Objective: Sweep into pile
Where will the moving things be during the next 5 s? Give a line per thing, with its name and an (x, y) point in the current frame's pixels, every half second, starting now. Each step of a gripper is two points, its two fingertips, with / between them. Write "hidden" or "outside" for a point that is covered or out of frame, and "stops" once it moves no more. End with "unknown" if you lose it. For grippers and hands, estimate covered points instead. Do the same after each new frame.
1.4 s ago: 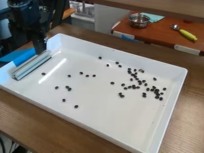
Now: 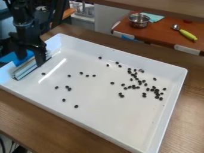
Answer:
silver metal bar: (32, 65) (31, 64) (31, 64) (40, 73) (54, 83) (75, 92) (96, 102) (116, 111) (105, 104) (87, 94) (68, 85)
black beans: (128, 83) (127, 82) (127, 82) (127, 82) (128, 84) (131, 85) (134, 87) (137, 90) (137, 91) (137, 93) (136, 94)
black robot gripper: (21, 59)/(41, 66) (21, 60)/(37, 66) (21, 63)/(30, 67) (31, 72)/(40, 76) (45, 81)/(55, 85) (67, 90)/(77, 94) (89, 98)/(99, 102) (108, 107)/(120, 111) (95, 101)/(107, 106) (75, 92)/(86, 97) (54, 84)/(64, 89)

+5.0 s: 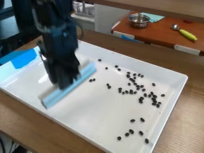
silver metal bar: (68, 85) (72, 74) (77, 63) (80, 65) (83, 67) (94, 73) (111, 81) (124, 89) (137, 97) (146, 103) (132, 101)
black beans: (136, 94) (136, 94) (136, 94) (136, 94) (137, 95) (138, 95) (139, 96) (144, 99) (153, 104) (159, 108) (158, 108)
black robot gripper: (54, 84)/(64, 89) (62, 72)/(71, 76) (69, 60)/(78, 64) (73, 63)/(82, 66) (76, 65)/(85, 69) (88, 70)/(97, 74) (106, 78)/(115, 82) (121, 85)/(131, 90) (134, 92)/(144, 99) (142, 98)/(153, 104) (126, 96)/(137, 102)

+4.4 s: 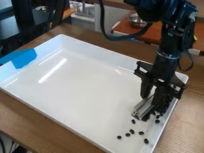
silver metal bar: (147, 103) (137, 101) (115, 99) (120, 112) (124, 123) (131, 123) (142, 122) (106, 108) (75, 92) (59, 72) (49, 71)
black robot gripper: (144, 98)/(155, 105) (131, 96)/(142, 102) (108, 94)/(118, 100) (115, 107)/(126, 113) (118, 117)/(130, 124) (124, 118)/(137, 125) (135, 118)/(149, 124) (98, 103)/(110, 108) (67, 87)/(78, 91) (50, 68)/(60, 72) (38, 68)/(49, 72)

